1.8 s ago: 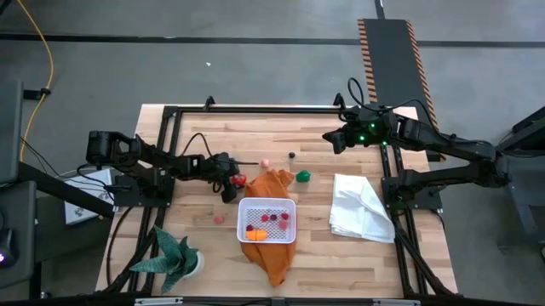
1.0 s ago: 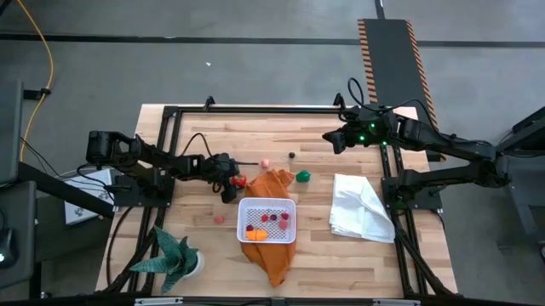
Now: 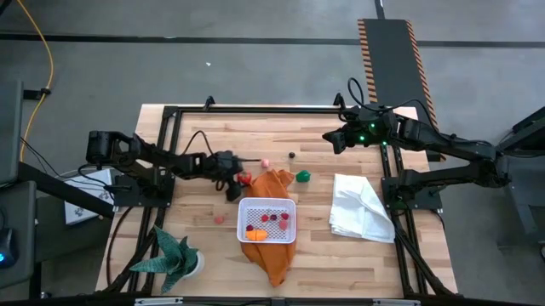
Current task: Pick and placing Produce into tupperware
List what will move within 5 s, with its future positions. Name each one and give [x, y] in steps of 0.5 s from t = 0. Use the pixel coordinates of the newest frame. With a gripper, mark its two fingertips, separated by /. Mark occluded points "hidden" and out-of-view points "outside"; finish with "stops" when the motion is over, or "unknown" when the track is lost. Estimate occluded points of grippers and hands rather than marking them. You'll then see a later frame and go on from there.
red tomato: [244, 178] [241, 168] [239, 158] [235, 150] [228, 147] [235, 162] [248, 185] [255, 192] [261, 199] [264, 205] [264, 210]
robot's left gripper: [247, 173]/[249, 184] [252, 168]/[254, 179] [249, 157]/[251, 170] [239, 139]/[241, 154] [229, 133]/[230, 148] [241, 156]/[239, 171] [256, 181]/[252, 195] [262, 186]/[259, 200] [264, 197]/[262, 211] [268, 201]/[267, 214] [266, 215]/[265, 228]

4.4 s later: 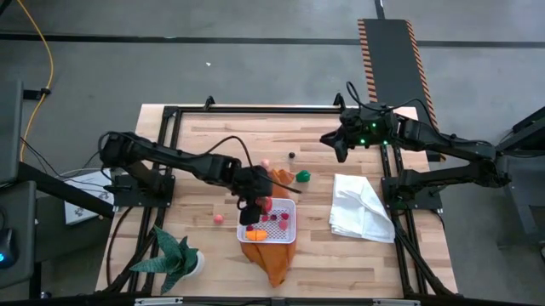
red tomato: [264, 204] [264, 209] [263, 214] stops
small red berry: [264, 218] hidden hidden hidden hidden hidden hidden hidden [268, 207] stops
robot's left gripper: [268, 200]/[267, 213] [266, 213]/[265, 226] [265, 213]/[265, 226] [264, 213]/[264, 226] [264, 213]/[264, 226] [264, 212]/[264, 227] [264, 211]/[265, 227] [268, 208]/[268, 223] [262, 191]/[263, 206] [244, 170]/[246, 182] [207, 148]/[211, 160]

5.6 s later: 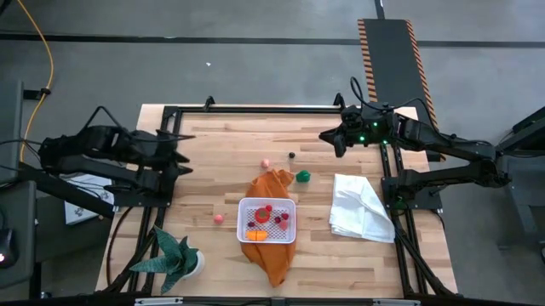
robot's left gripper: [190, 162]/[193, 170] [203, 194]/[202, 201] [190, 201]/[188, 207] [187, 203]/[186, 207] [189, 206]/[189, 206] [178, 199]/[178, 199] [170, 173]/[170, 173] [177, 168]/[177, 168] [182, 174]/[182, 174] [189, 194]/[189, 194] [198, 201]/[198, 202]

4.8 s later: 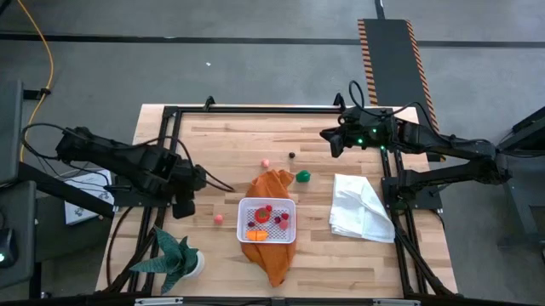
robot's left gripper: [193, 198]/[193, 199] [206, 203]/[206, 206] [212, 214]/[211, 221] [215, 213]/[214, 225] [218, 213]/[217, 227] [218, 213]/[216, 227] [215, 212]/[214, 226] [218, 213]/[217, 227] stops

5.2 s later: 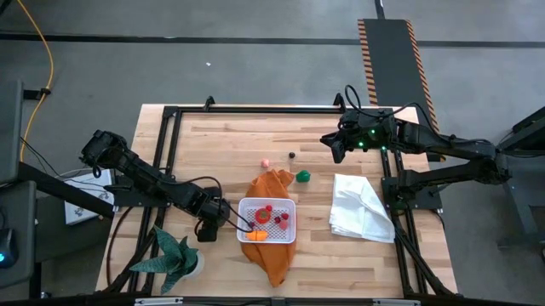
robot's left gripper: [219, 214]/[218, 226] [219, 214]/[218, 225] [219, 214]/[218, 226] [219, 218]/[218, 226] [218, 219]/[218, 226] [217, 218]/[217, 224] [218, 216]/[217, 223] [220, 207]/[220, 214] [223, 189]/[224, 197] [226, 167]/[229, 176] [232, 158]/[234, 167]

